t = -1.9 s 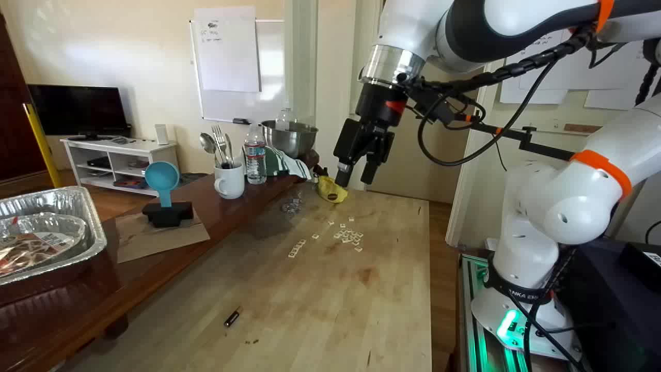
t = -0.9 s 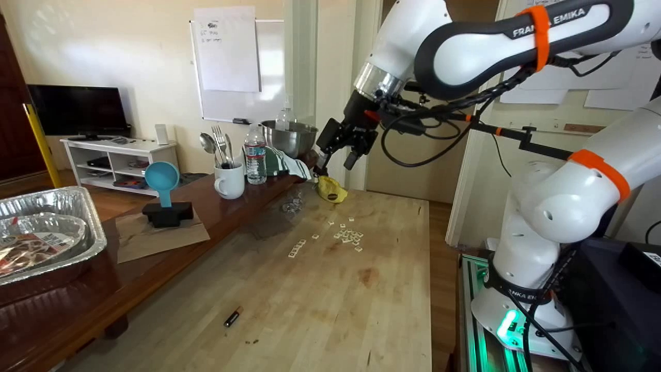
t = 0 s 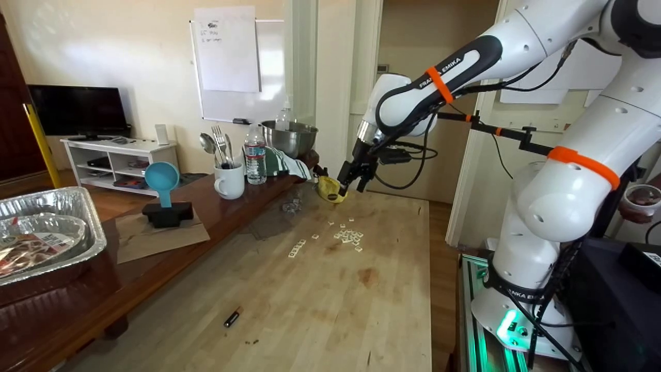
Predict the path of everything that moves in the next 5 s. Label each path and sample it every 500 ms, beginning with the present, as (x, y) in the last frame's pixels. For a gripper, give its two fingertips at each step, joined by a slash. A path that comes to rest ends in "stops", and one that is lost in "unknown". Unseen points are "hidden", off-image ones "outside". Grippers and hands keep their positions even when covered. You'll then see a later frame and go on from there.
gripper: (359, 191)/(342, 195) (359, 192)/(344, 197) (357, 203)/(352, 215) (363, 201)/(367, 214) (363, 200)/(367, 212) (360, 201)/(361, 212) (352, 213)/(352, 216) (346, 219)/(346, 219) (341, 224)/(341, 225) (339, 225)/(339, 225) (332, 229)/(332, 230)

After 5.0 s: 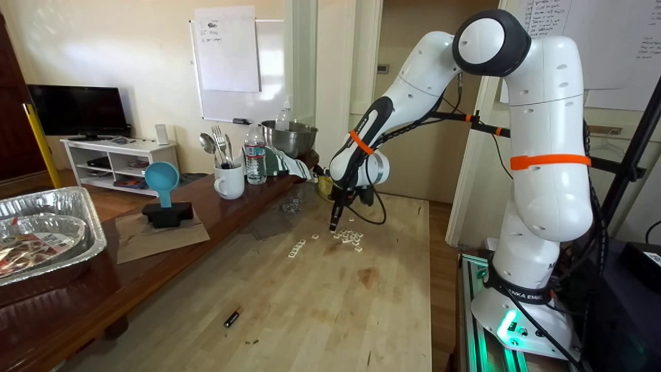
white letter tile: (333, 231) (327, 239) (324, 249) stops
gripper: (332, 229)/(332, 230) (326, 237)/(326, 237) (324, 247)/(324, 247) (321, 250)/(321, 251) (313, 243)/(313, 243) (305, 238)/(304, 238) (301, 243)/(301, 243) (296, 246)/(296, 246) (294, 249)/(294, 249) (295, 247)/(295, 247) (298, 242)/(298, 242)

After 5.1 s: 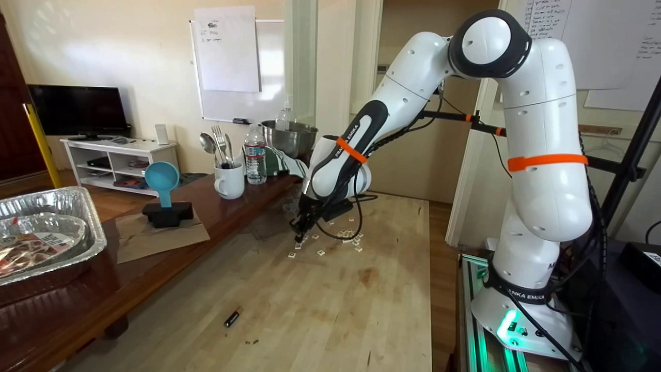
white letter tile: (321, 252) (321, 252) (321, 252) (321, 252) (321, 252) (314, 252) (307, 252) (301, 252) stops
gripper: (298, 241)/(298, 241) (309, 238)/(308, 238) (321, 245)/(321, 245) (323, 247)/(324, 248) (323, 251)/(323, 251) (318, 250)/(318, 250) (309, 250)/(309, 250) (303, 250)/(303, 250) (301, 250)/(301, 250) (299, 250)/(299, 251) (294, 247)/(294, 247)

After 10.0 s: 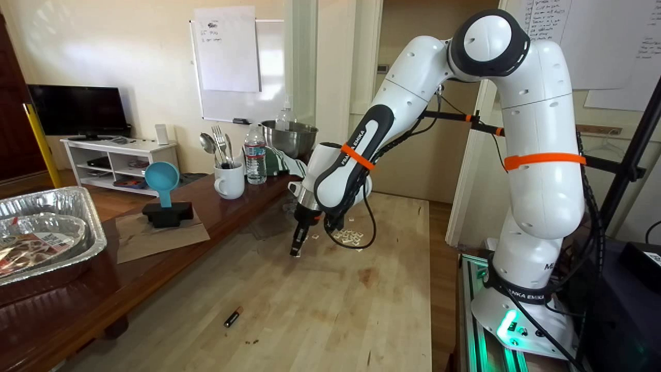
gripper: (293, 254)/(293, 254) (294, 254)/(294, 254) (292, 249)/(292, 250) (294, 242)/(294, 242) (297, 241)/(297, 241) (300, 240)/(300, 240) (302, 238)/(302, 239) (300, 242)/(300, 242) (294, 243)/(294, 243) (294, 243)/(294, 243) (299, 238)/(299, 238)

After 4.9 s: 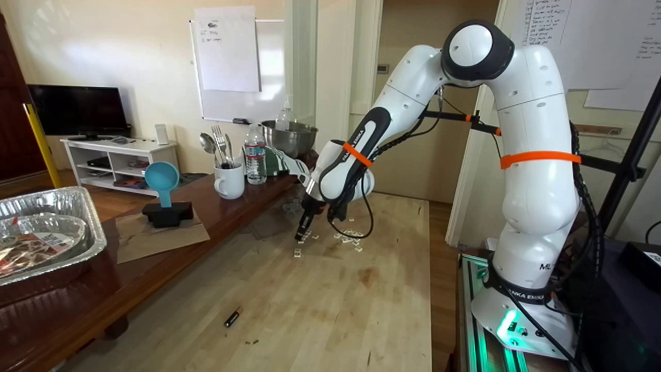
gripper: (298, 239)/(298, 239) (300, 231)/(300, 231) (306, 227)/(306, 227) (310, 228)/(310, 228) (314, 231)/(314, 231) (317, 231)/(317, 232) (318, 232)/(318, 232) (314, 235)/(314, 235) (313, 236)/(313, 237) (314, 243)/(315, 243) (315, 246)/(315, 247)

